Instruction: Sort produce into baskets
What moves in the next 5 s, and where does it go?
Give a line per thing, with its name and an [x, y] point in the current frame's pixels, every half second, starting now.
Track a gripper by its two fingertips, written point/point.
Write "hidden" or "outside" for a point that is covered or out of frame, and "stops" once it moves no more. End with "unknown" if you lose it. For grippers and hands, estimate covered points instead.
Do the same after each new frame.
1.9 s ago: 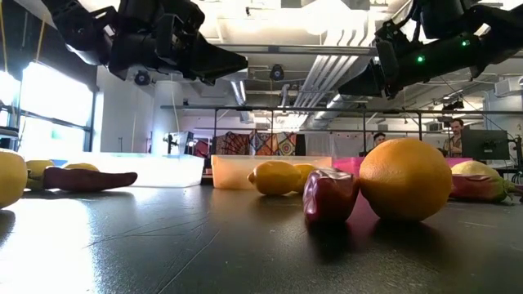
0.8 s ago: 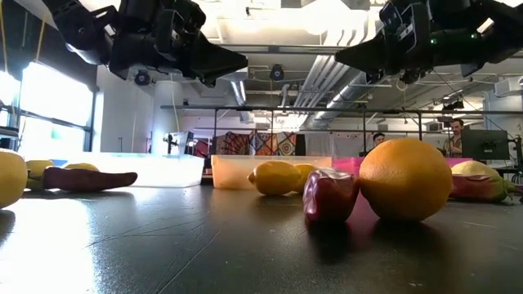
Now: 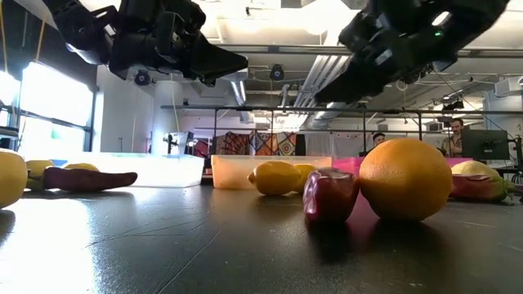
yellow lemon: [275, 178] [275, 178] [275, 178] [275, 178] [278, 177] [281, 178] [281, 178] [280, 177] [282, 178] [284, 178] [287, 157]
right gripper: [314, 97]/[317, 100] [278, 133]/[284, 134] [265, 162]/[277, 161] [271, 171]/[281, 169] [272, 170]/[281, 169] [274, 169]/[283, 167] [274, 170]/[283, 168] [273, 163]/[281, 161] [276, 156]/[282, 154] [275, 180]/[284, 176] [279, 157]/[288, 154]

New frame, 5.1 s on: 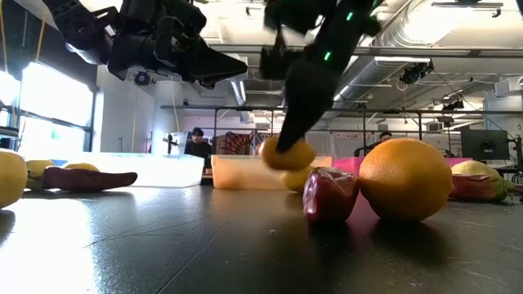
yellow lemon: [288, 153] [342, 111] [357, 143] hidden hidden hidden hidden hidden hidden hidden hidden
left gripper: [248, 65]/[247, 70] [248, 66]/[247, 71] [248, 66]/[247, 71] [248, 66]/[247, 71] [248, 66]/[247, 71] [248, 66]/[247, 71] [248, 66]/[247, 71] [248, 67]/[247, 72] [248, 71]/[247, 76] [248, 77]/[248, 82] [250, 77]/[248, 82]
right gripper: [279, 152]/[288, 149] [335, 111]/[346, 109] [353, 150]/[362, 147] [353, 168]/[364, 166] [351, 167]/[363, 166] [348, 166]/[362, 165] [342, 134]/[354, 131] [341, 133]/[348, 130] [369, 154]/[378, 153] [414, 169]/[427, 169] [425, 173]/[437, 173]

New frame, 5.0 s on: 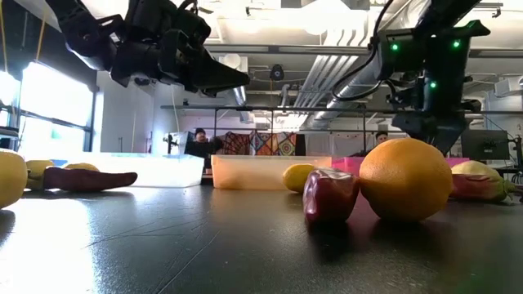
yellow lemon: hidden hidden hidden hidden hidden hidden hidden hidden hidden [373, 118] [374, 136]
right gripper: [425, 173]/[437, 173] [438, 176]/[443, 173] [432, 169]/[437, 167] [400, 151]/[408, 149] [392, 167]/[416, 167] [399, 177]/[432, 177] [415, 189]/[442, 186] [425, 189]/[445, 187] [400, 160]/[418, 158] [375, 121]/[373, 115] [367, 143]/[382, 139]

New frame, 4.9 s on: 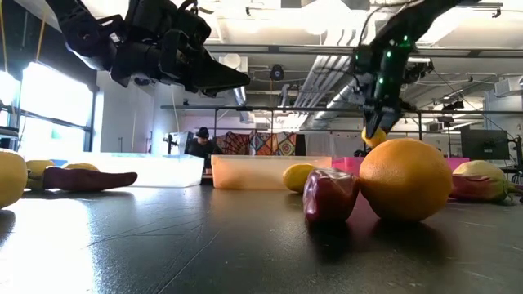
left gripper: [250, 77]/[248, 82] [250, 77]/[248, 82] [250, 77]/[248, 83] [250, 77]/[248, 83] [250, 78]/[248, 83] [249, 78]/[247, 83] [246, 78]/[245, 83] [244, 78]/[243, 82] [162, 78]/[181, 59] [2, 119]/[0, 123] outside
right gripper: [369, 138]/[383, 134] [362, 161]/[377, 159] [360, 166]/[378, 164] [359, 166]/[380, 164] [355, 165]/[379, 164] [349, 158]/[371, 157] [340, 144]/[354, 143] [330, 130]/[337, 128] [336, 118]/[340, 120] stops

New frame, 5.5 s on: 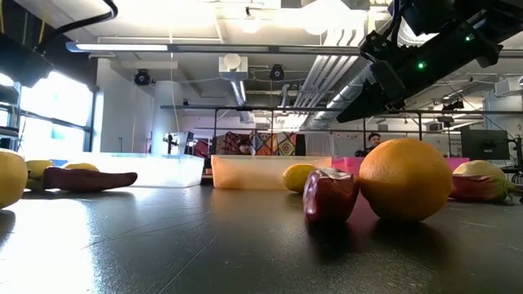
yellow lemon: hidden hidden [2, 130] [181, 52] [215, 38] [227, 34] [230, 36] [230, 32] [231, 25] [278, 36] [336, 84]
left gripper: outside outside [0, 127]/[0, 118] [157, 41]/[162, 59] [193, 34]/[204, 54] [207, 33]/[216, 51] [210, 34]/[217, 51] [211, 30]/[218, 48] [211, 24]/[225, 47] [252, 53]/[250, 60] [261, 59]/[256, 63]
right gripper: [337, 119]/[341, 121] [339, 123]/[343, 124] [333, 114]/[337, 115] [304, 88]/[310, 91] [275, 47]/[284, 50] [264, 23]/[276, 29] [242, 21]/[253, 34] [239, 23]/[249, 34] [239, 16]/[249, 29] [276, 30]/[286, 36] [330, 82]/[341, 82]

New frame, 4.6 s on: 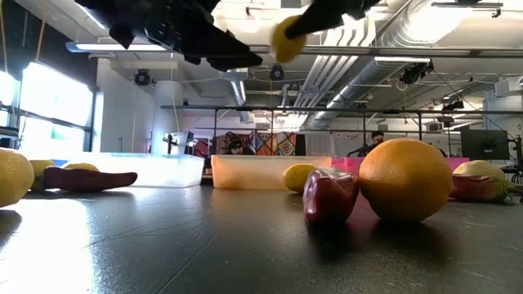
yellow lemon: [288, 38] [347, 96] hidden hidden hidden hidden hidden hidden hidden hidden hidden
right gripper: [285, 33]/[295, 38] [342, 95]/[353, 93] [378, 163]/[392, 162] [385, 166]/[399, 166] [386, 167]/[406, 168] [389, 170]/[413, 171] [389, 170]/[413, 171] [389, 170]/[413, 171] [392, 169]/[416, 171] [395, 168]/[418, 170] [425, 152]/[444, 152]

